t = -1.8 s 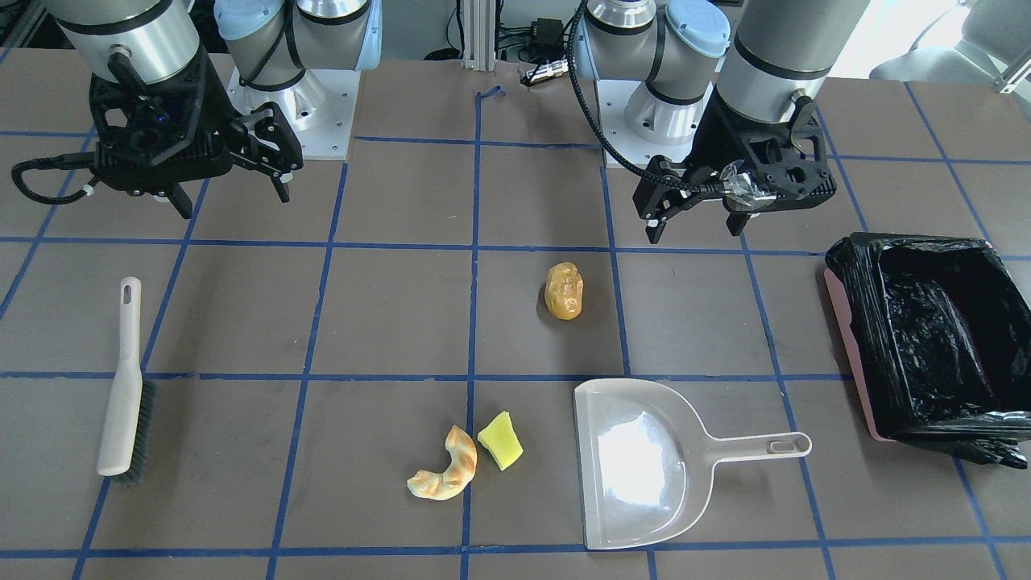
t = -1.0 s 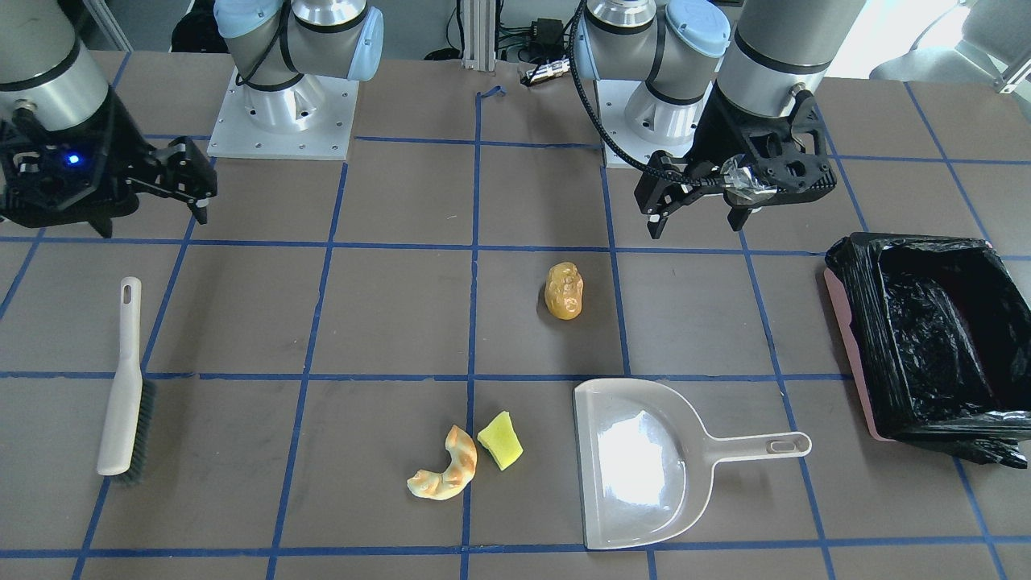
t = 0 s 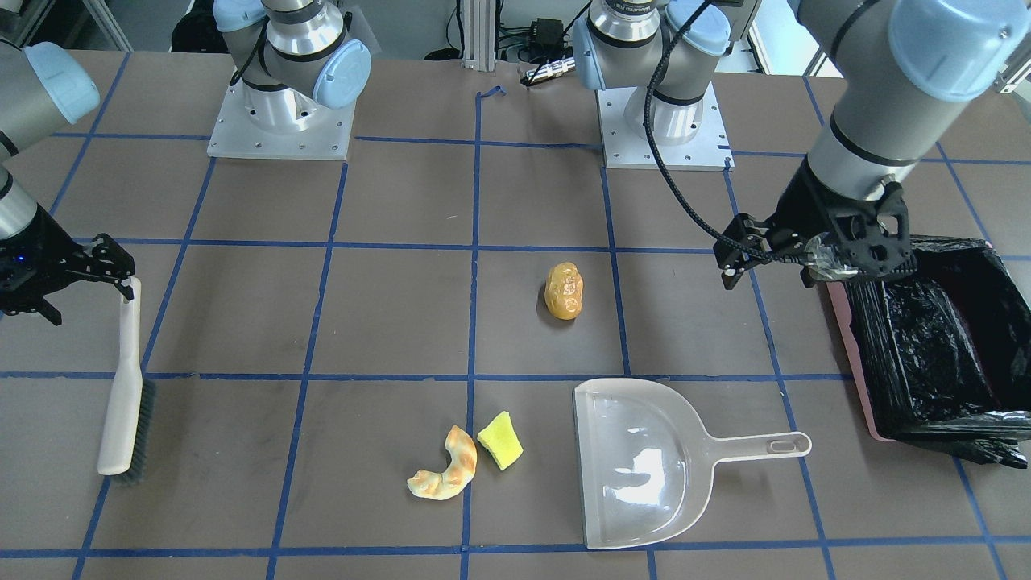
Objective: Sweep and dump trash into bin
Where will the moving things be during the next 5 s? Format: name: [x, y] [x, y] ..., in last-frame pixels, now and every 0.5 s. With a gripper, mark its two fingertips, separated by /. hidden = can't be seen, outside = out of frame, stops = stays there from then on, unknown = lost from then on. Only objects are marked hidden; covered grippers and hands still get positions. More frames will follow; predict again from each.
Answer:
white hand brush: [124, 387] [124, 387] [124, 387] [132, 388] [151, 392] [183, 393] [221, 394] [338, 390] [380, 417] [418, 445] [472, 446]
curved croissant: [446, 467] [446, 467] [446, 467] [446, 467] [446, 467] [446, 467] [446, 467] [446, 467] [448, 467] [449, 467] [499, 472]
yellow sponge piece: [501, 440] [501, 440] [501, 440] [501, 440] [501, 440] [501, 440] [501, 440] [501, 440] [501, 440] [501, 440] [539, 443]
robot's left gripper: [797, 285]/[725, 286] [808, 385]/[739, 353] [781, 449]/[748, 388] [757, 473]/[738, 414] [753, 468]/[738, 423] [750, 460]/[743, 438] stops
robot's right gripper: [128, 297]/[60, 320] [150, 305]/[85, 325] [166, 303]/[107, 321] [155, 311]/[121, 321] [147, 317]/[128, 322] [144, 321]/[124, 325] [243, 304]/[223, 307] [362, 299]/[344, 300] [415, 341]/[398, 341] [438, 356]/[420, 356] [487, 362]/[469, 361]

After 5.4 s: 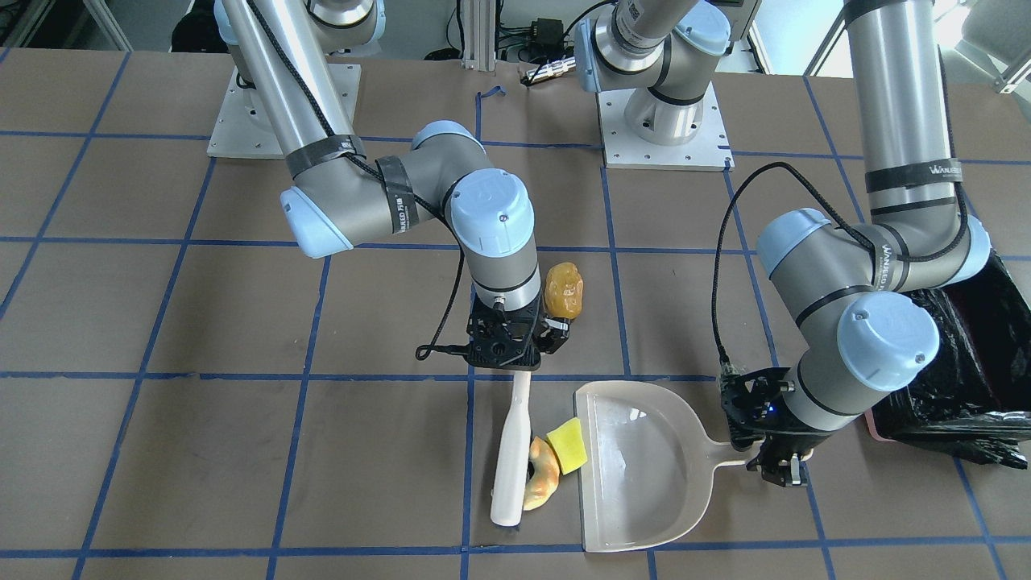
white hand brush: [512, 446] [576, 442] [554, 405] [518, 363] [482, 321] [485, 269] [515, 253] [537, 260] [559, 266] [580, 269] [598, 265]
light grey dustpan: [657, 464] [657, 464] [659, 431] [661, 393] [663, 355] [658, 328] [652, 313] stops
orange-brown potato: [564, 292] hidden hidden hidden [564, 292] [564, 292] [565, 292] [580, 293] [595, 295] [610, 300] [629, 312]
curved croissant: [536, 475] [609, 468] [623, 437] [628, 403] [633, 369] [630, 342] [627, 327] [627, 327] [627, 327] [629, 329] [638, 336]
yellow sponge piece: [567, 445] [640, 443] [655, 413] [661, 378] [667, 343] [662, 317] [656, 301] [657, 301] [658, 301] stops
robot's left gripper: [750, 468]/[744, 445] [750, 468]/[744, 445] [751, 466]/[746, 444] [761, 451]/[756, 429] [759, 377]/[755, 357] [734, 328]/[731, 311] [731, 318]/[728, 301] stops
robot's right gripper: [532, 360]/[515, 358] [594, 352]/[577, 352] [630, 330]/[612, 329] [579, 311]/[561, 310] [520, 247]/[501, 244] [506, 182]/[490, 179] [540, 185]/[524, 184] [548, 196]/[533, 195] [568, 203]/[553, 202] [608, 201]/[593, 200] [644, 192]/[629, 191]

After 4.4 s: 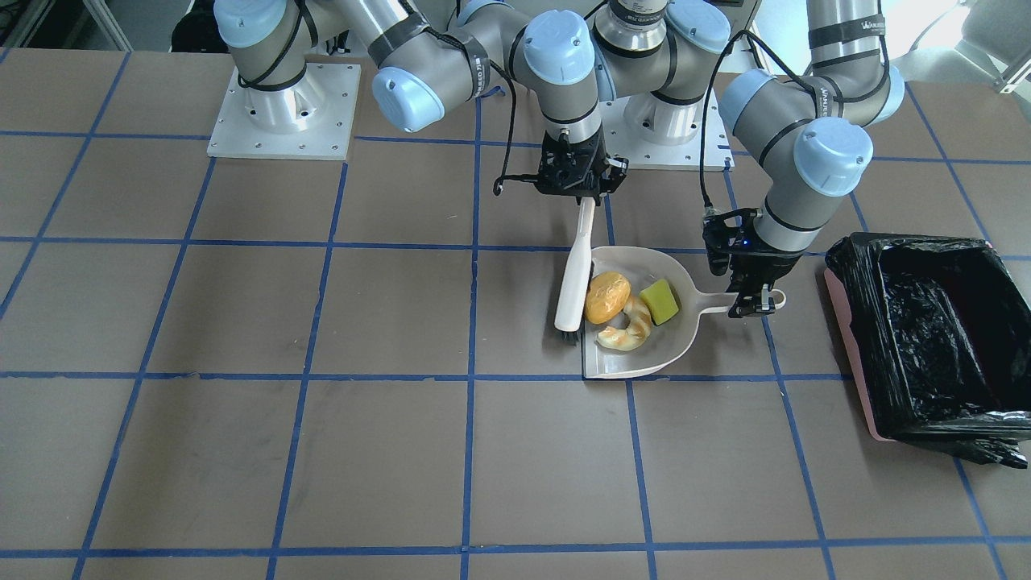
white hand brush: [575, 271] [593, 266] [610, 261] [572, 266] [497, 291] [343, 357] [194, 420] [89, 430] stops
light grey dustpan: [652, 313] [653, 313] [654, 314] [661, 318] [705, 307] [824, 265] [939, 224] [1008, 207] hidden hidden hidden
orange-brown potato: [606, 296] [624, 309] [643, 321] [656, 326] [711, 316] [849, 273] [976, 234] hidden hidden hidden [891, 314]
curved croissant: [627, 327] [636, 334] [645, 342] [654, 348] [704, 339] [833, 296] [954, 256] hidden hidden hidden [952, 367]
yellow sponge piece: [659, 301] [664, 303] [669, 305] [675, 306] [717, 293] [827, 248] [930, 206] hidden hidden hidden [913, 314]
robot's left gripper: [731, 316]/[727, 300] [731, 317]/[728, 300] [734, 318]/[730, 302] [738, 321]/[734, 304] [777, 322]/[769, 304] [915, 284]/[902, 265] outside/[1021, 201] outside outside outside outside
robot's right gripper: [596, 202]/[581, 201] [642, 193]/[627, 192] [632, 195]/[616, 193] [610, 185]/[594, 183] [527, 208]/[509, 207] [379, 278]/[360, 277] [228, 322]/[207, 322] [121, 340]/[100, 339] [109, 353]/[89, 352] [120, 350]/[100, 349] [124, 348]/[104, 347]

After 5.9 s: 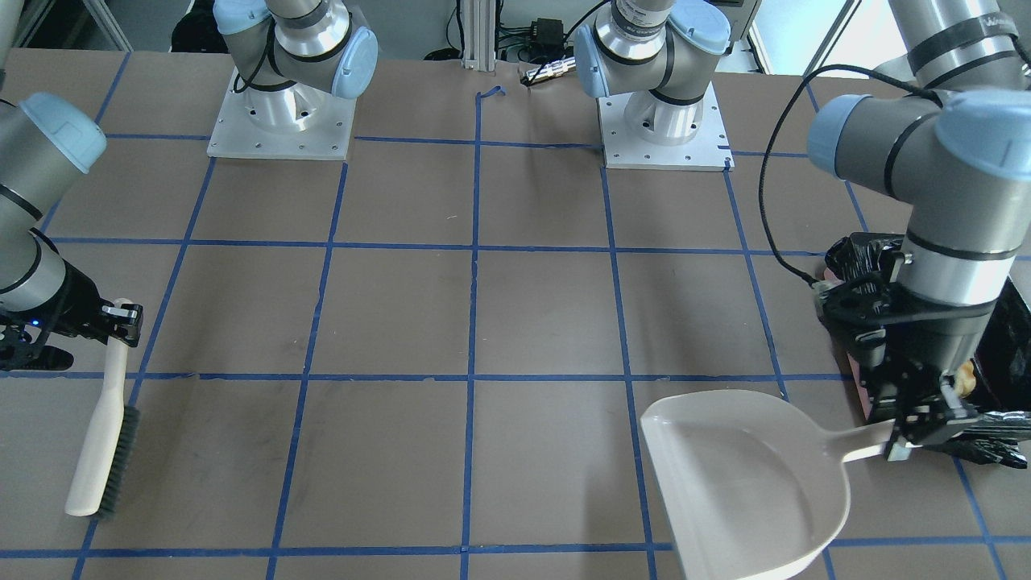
white hand brush: [101, 422] [114, 413] [126, 404] stops
light grey dustpan: [760, 478] [711, 465] [664, 453] stops
robot's left gripper: [905, 457]/[887, 435] [777, 457]/[767, 434] [758, 456]/[751, 434] [748, 457]/[743, 435] [755, 462]/[736, 412] [756, 363]/[706, 308] [777, 235]/[699, 219] [746, 201]/[668, 205] [722, 218]/[645, 222] [733, 222]/[655, 224] [745, 220]/[667, 222]
robot's right gripper: [135, 342]/[116, 341] [141, 341]/[113, 341] [148, 340]/[105, 340] [152, 340]/[107, 340] [164, 334]/[116, 334] [169, 333]/[120, 332] [176, 335]/[127, 333] [182, 334]/[134, 332] [176, 337]/[125, 333] [137, 323]/[74, 319] [166, 280]/[85, 280]

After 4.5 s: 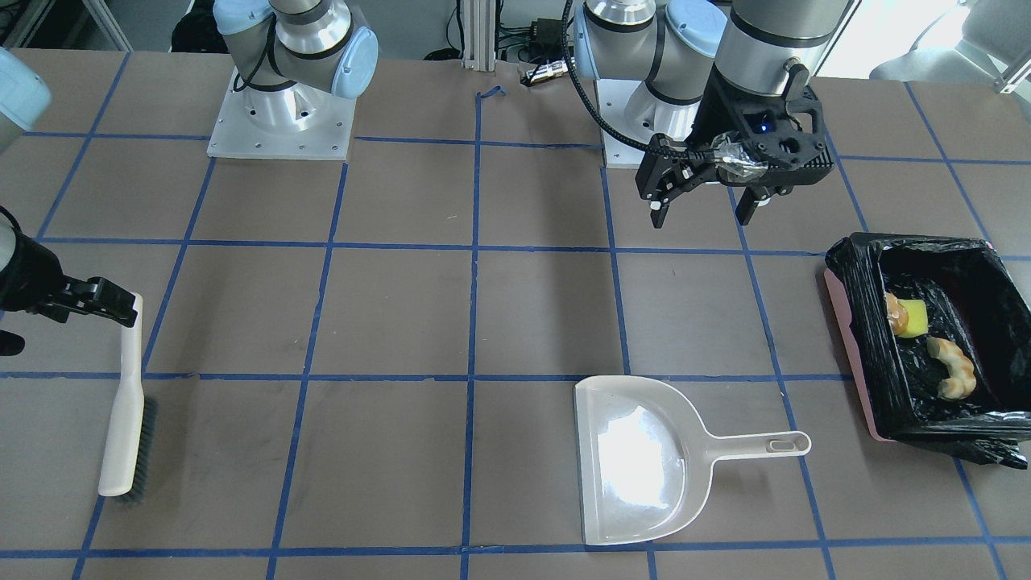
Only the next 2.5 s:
robot's right gripper: [135, 322]/[73, 318] [169, 278]/[88, 279] [259, 210]/[172, 212] [292, 177]/[207, 178] [290, 193]/[201, 199] [287, 199]/[197, 204]

